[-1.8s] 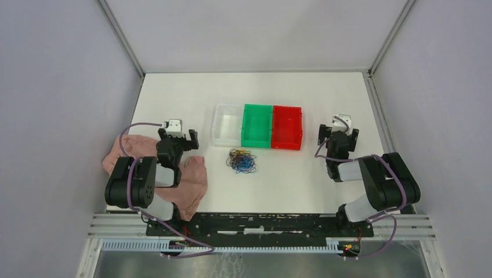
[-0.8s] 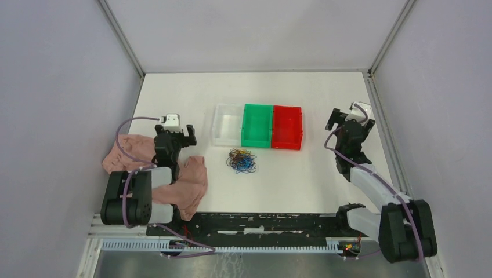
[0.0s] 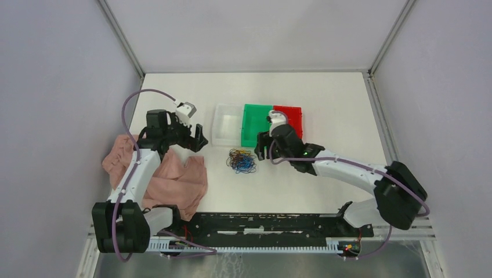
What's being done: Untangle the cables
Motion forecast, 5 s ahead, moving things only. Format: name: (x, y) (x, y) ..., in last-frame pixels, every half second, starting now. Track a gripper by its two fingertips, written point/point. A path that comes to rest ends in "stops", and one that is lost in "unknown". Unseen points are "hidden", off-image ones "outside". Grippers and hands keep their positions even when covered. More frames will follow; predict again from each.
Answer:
tangled multicoloured cable bundle: (241, 160) (240, 162) (239, 164) (238, 165) (236, 163) (230, 166) (225, 168) (224, 168) (224, 168) (224, 167) (229, 166)
blue cable: (244, 164) (242, 166) (241, 168) (241, 168) (239, 164) (233, 169) (233, 162) (243, 144) (257, 124) (277, 109) (279, 112)
short dark blue cable: (244, 164) (242, 166) (241, 169) (241, 170) (239, 166) (233, 173) (230, 174) (229, 172) (229, 171) (229, 169) (236, 166)
long blue cable: (244, 165) (242, 168) (241, 170) (241, 170) (239, 167) (234, 175) (230, 175) (230, 174) (229, 173) (227, 172) (234, 169)
short light blue cable: (244, 167) (243, 169) (242, 172) (242, 172) (241, 168) (235, 177) (231, 177) (230, 176) (229, 175) (227, 174) (234, 172)
robot's left gripper: (192, 133)/(207, 141) (196, 143)/(209, 152) (200, 146)/(211, 157) (210, 151)/(219, 164) (218, 158)/(220, 162) (216, 162)/(216, 162) (206, 165)/(206, 165) (202, 164)/(202, 164) (201, 165)/(201, 165) (199, 167)/(199, 167) (193, 162)/(200, 174)
robot's right gripper: (256, 150)/(270, 146) (249, 167)/(253, 165) (245, 161)/(245, 161) (236, 156)/(236, 156) (226, 151)/(226, 151) (230, 150)/(230, 150) (248, 132)/(248, 132) (265, 103)/(265, 103) (296, 64)/(296, 64) (341, 40)/(341, 40) (365, 28)/(365, 28)

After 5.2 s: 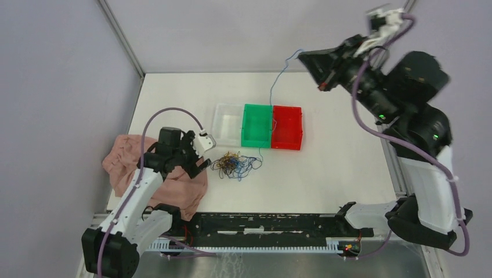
blue cable: (271, 120) (244, 119) (235, 116) (235, 118) (234, 125) (233, 132) (233, 141) (231, 142) (229, 139) (226, 121) (224, 95)
short dark blue cable: (242, 165) (242, 165) (242, 165) (241, 165) (238, 165) (235, 165) (235, 165) (234, 165) (233, 166) (233, 169) (243, 177)
long blue cable: (240, 168) (240, 168) (240, 168) (240, 170) (239, 173) (239, 177) stops
short light blue cable: (240, 171) (240, 171) (240, 171) (240, 173) (240, 177) (240, 180) stops
robot's left gripper: (194, 150)/(204, 168) (210, 121)/(223, 140) (237, 138)/(243, 154) (243, 145)/(243, 145) (241, 136)/(241, 136) (238, 130)/(238, 130) (235, 126)/(235, 126) (234, 127)/(234, 127) (234, 126)/(234, 126) (231, 110)/(231, 110) (228, 95)/(228, 95)
robot's right gripper: (302, 52)/(302, 52) (245, 55)/(245, 55) (237, 38)/(237, 38) (237, 39)/(237, 39) (246, 109)/(255, 99) (253, 148)/(258, 133) (249, 149)/(251, 133) (233, 151)/(234, 139) (222, 150)/(222, 145) (220, 159)/(221, 158) (235, 173)/(236, 172)

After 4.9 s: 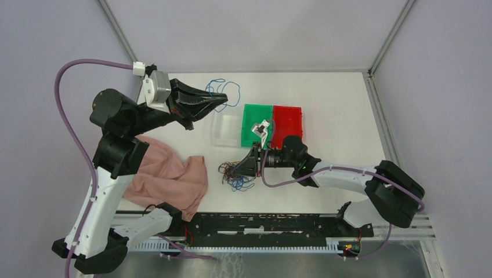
blue cable: (224, 94) (226, 104) (234, 105) (230, 112) (231, 111) (233, 113) (232, 120) (229, 124) stops
short dark blue cable: (240, 177) (263, 176) (278, 162) (281, 159) (281, 155) (280, 154) (281, 154) (278, 152) (268, 138) (233, 122) (226, 120)
robot's left gripper: (228, 96)/(228, 96) (232, 94)/(232, 94) (238, 101)/(238, 101) (235, 107)/(235, 107) (240, 105)/(240, 105) (247, 108)/(247, 108) (230, 115)/(230, 115) (223, 116)/(228, 120) (202, 96)/(217, 107) (177, 110)/(195, 117) (176, 126)/(193, 131)
robot's right gripper: (232, 172)/(232, 172) (256, 168)/(256, 168) (276, 150)/(276, 150) (279, 147)/(279, 147) (280, 142)/(280, 142) (279, 142)/(279, 142) (280, 142)/(280, 142) (278, 141)/(278, 141) (267, 127)/(267, 127) (231, 105)/(231, 105) (217, 102)/(228, 99)

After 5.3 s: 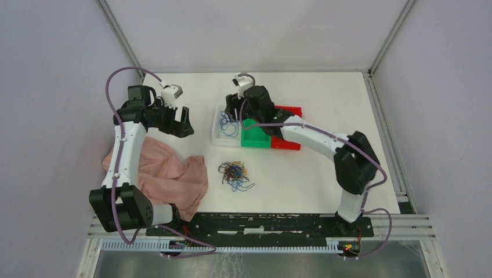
long blue cable: (238, 179) (238, 179) (238, 179) (238, 179) (238, 179) (238, 179) (238, 179) (238, 179) (238, 179) (232, 174) (224, 168)
short light blue cable: (241, 183) (241, 183) (241, 183) (241, 183) (240, 183) (239, 183) (239, 183) hidden hidden hidden (226, 171)
robot's left gripper: (177, 125)/(193, 131) (178, 127)/(194, 134) (185, 133)/(198, 140) (194, 140)/(206, 149) (197, 142)/(208, 151) (198, 141)/(209, 151) (199, 141)/(209, 151) (198, 143)/(209, 152) (197, 145)/(208, 155) (202, 154)/(209, 176) (211, 150)/(215, 168)
robot's right gripper: (226, 111)/(238, 104) (247, 175)/(255, 166) (246, 187)/(252, 180) (246, 189)/(254, 181) (247, 188)/(251, 184) (247, 189)/(247, 189) (248, 195)/(253, 182) (250, 190)/(249, 179) (245, 187)/(245, 187) (231, 167)/(231, 167) (219, 163)/(219, 163)

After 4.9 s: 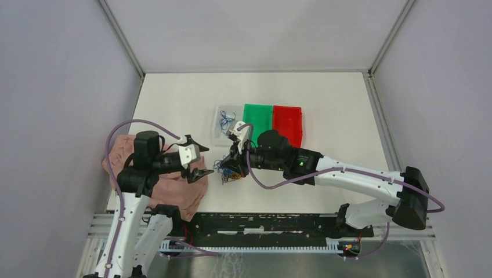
tangled multicoloured cable bundle: (230, 171) (228, 176) (228, 175) (228, 176) (227, 179) (225, 183) (225, 184) (226, 183) (230, 182) stops
long blue cable: (224, 168) (224, 170) (222, 162) (221, 159) (220, 156) (216, 153) (207, 141) (199, 115) (215, 113) (226, 110) (227, 109)
short light blue cable: (226, 171) (225, 173) (226, 167) (225, 166) (224, 166) (225, 169) (232, 173) (240, 178) (243, 175) (247, 176) (250, 182)
robot's left gripper: (210, 150)/(214, 169) (220, 158)/(220, 160) (219, 147)/(219, 147) (220, 135)/(220, 135) (219, 130)/(219, 130) (214, 120)/(214, 120) (206, 100)/(206, 100) (171, 28)/(171, 28) (195, 50)/(195, 50) (215, 80)/(215, 80) (220, 84)/(220, 84)
robot's right gripper: (221, 164)/(221, 164) (215, 163)/(215, 163) (231, 154)/(239, 144) (220, 156)/(228, 144) (218, 154)/(225, 146) (223, 164)/(230, 157) (233, 170)/(240, 165) (243, 172)/(250, 167) (246, 164)/(252, 160) (251, 159)/(255, 157) (254, 160)/(257, 157)

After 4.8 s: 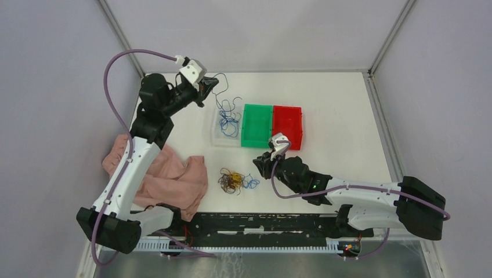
long blue cable: (227, 106) (228, 114) (229, 117) (229, 120) (229, 124) stops
robot's left gripper: (218, 80)/(218, 80) (222, 89)/(222, 89) (233, 97)/(233, 97) (215, 100)/(215, 100) (227, 106)/(227, 106) (231, 117)/(231, 117) (222, 105)/(230, 113) (227, 114)/(234, 124) (223, 141)/(227, 154) (218, 150)/(221, 164) (217, 150)/(219, 164)
robot's right gripper: (253, 160)/(257, 158) (257, 159)/(261, 157) (259, 155)/(262, 154) (260, 153)/(264, 151) (260, 153)/(263, 152) (262, 151)/(266, 149) (263, 150)/(267, 148) (262, 152)/(268, 149) (246, 182)/(252, 173) (244, 182)/(246, 170) (248, 187)/(248, 175)

